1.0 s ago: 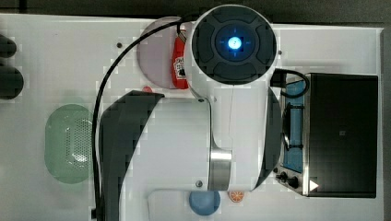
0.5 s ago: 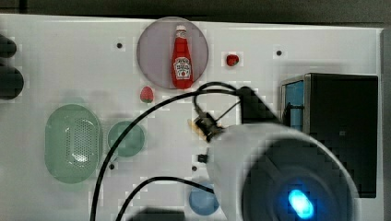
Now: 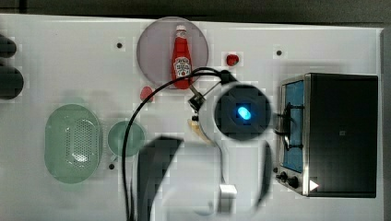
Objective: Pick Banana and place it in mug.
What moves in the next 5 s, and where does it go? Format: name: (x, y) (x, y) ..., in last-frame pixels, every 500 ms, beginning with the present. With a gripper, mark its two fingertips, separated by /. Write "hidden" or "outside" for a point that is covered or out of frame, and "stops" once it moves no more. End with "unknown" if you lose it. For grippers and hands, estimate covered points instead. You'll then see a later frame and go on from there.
peeled yellow banana: (204, 129) hidden hidden hidden hidden hidden hidden hidden hidden (128, 143) hidden
gripper: (226, 137)/(201, 110) (218, 153)/(194, 143) (220, 136)/(196, 132) (218, 134)/(199, 131) (211, 132)/(200, 130) (212, 123)/(199, 122) (190, 129)/(174, 126) (141, 143)/(126, 138) (125, 153)/(112, 148) (134, 157)/(113, 146) (140, 154)/(115, 141)

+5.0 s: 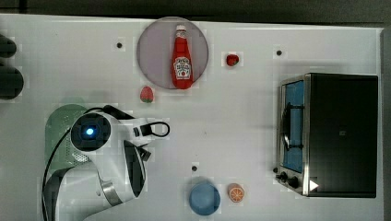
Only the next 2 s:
gripper: (140, 153)/(115, 139) (180, 121)/(156, 97) (243, 138)/(220, 103) (256, 149)/(228, 109) (248, 149)/(221, 113)

